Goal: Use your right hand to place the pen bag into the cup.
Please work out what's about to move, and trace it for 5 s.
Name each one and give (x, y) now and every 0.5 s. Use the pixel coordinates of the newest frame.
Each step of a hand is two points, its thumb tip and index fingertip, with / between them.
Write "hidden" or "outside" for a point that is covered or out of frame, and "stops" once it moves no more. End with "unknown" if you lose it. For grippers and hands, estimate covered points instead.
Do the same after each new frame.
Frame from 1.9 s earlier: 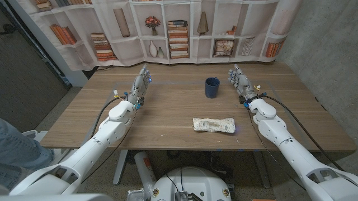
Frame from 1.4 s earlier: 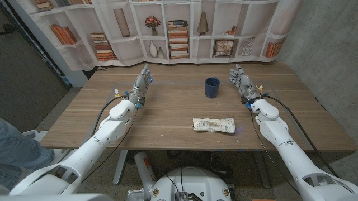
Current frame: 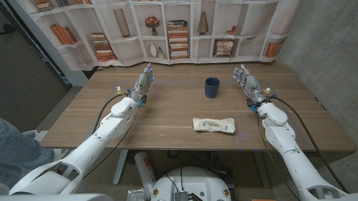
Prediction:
right robot hand: (241, 70)/(242, 64) (241, 70)/(243, 64) (242, 70)/(244, 65) (243, 70)/(245, 65) (242, 71)/(245, 66) (242, 72)/(244, 67) (241, 73)/(244, 68) (239, 74)/(242, 70) (238, 76)/(240, 71) (237, 77)/(237, 72) (236, 77)/(235, 72)

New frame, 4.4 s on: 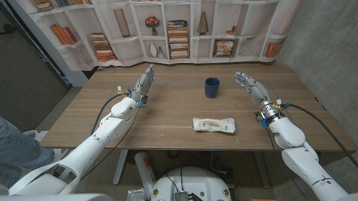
right robot hand: (237, 77)/(238, 72) (236, 77)/(236, 72) (235, 77)/(234, 72) (234, 78)/(233, 73) (234, 80)/(232, 75) (233, 82)/(231, 76) (231, 87)/(229, 79) (229, 91)/(228, 81) (227, 94)/(226, 82) (225, 97)/(224, 84) (221, 100)/(222, 86)

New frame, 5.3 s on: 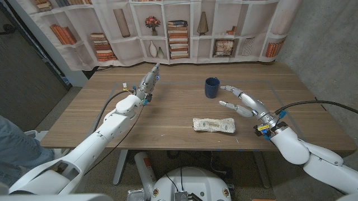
right robot hand: (219, 102)/(220, 87) (218, 106)/(219, 89) (218, 109)/(219, 92) (217, 113)/(218, 94) (215, 115)/(217, 96) (213, 118)/(215, 98) (212, 120)/(213, 100) (210, 122)/(211, 102) (209, 123)/(211, 103) (210, 125)/(211, 104) (213, 127)/(212, 107)

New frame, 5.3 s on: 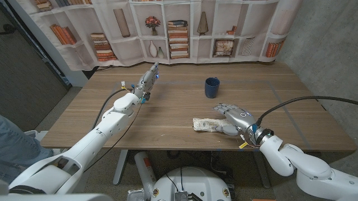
white patterned pen bag: (214, 125) (214, 125) (214, 125) (214, 125) (214, 125) (214, 125) (215, 124) (216, 122) (217, 118) (218, 112) (218, 107)
right robot hand: (215, 128)/(213, 108) (215, 129)/(214, 110) (215, 130)/(215, 112) (215, 130)/(216, 114) (215, 131)/(218, 116) (217, 129)/(220, 118) (220, 126)/(222, 118) (222, 123)/(222, 116) (223, 118)/(223, 112) (224, 112)/(224, 106) (225, 107)/(225, 101)

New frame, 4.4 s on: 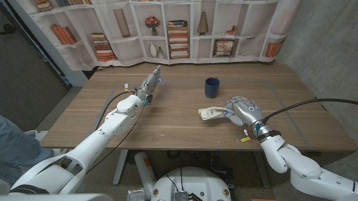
white patterned pen bag: (218, 113) (218, 108) (218, 103) (219, 98) (220, 94) (221, 90) (222, 86) (222, 82) (223, 80) (222, 77) (220, 75)
right robot hand: (224, 113)/(224, 107) (224, 108)/(225, 102) (225, 103)/(226, 97) (226, 99)/(227, 92) (226, 94)/(227, 88) (227, 90)/(228, 84) (228, 86)/(229, 81) (229, 82)/(230, 77) (229, 79)/(230, 74) (229, 76)/(230, 72) (227, 74)/(228, 69)

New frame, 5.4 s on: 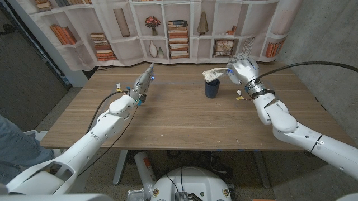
white patterned pen bag: (219, 73) (220, 72) (220, 73) (220, 75) (219, 76) (218, 76) (218, 76) (218, 74) (216, 72) (213, 72) (211, 72)
right robot hand: (227, 71)/(227, 67) (227, 70)/(226, 65) (227, 70)/(226, 65) (227, 71)/(226, 66) (226, 72)/(225, 68) (224, 73)/(225, 68) (224, 72)/(225, 68) (224, 71)/(224, 66) (223, 69)/(222, 65) (220, 69)/(219, 64) (218, 68)/(217, 64)

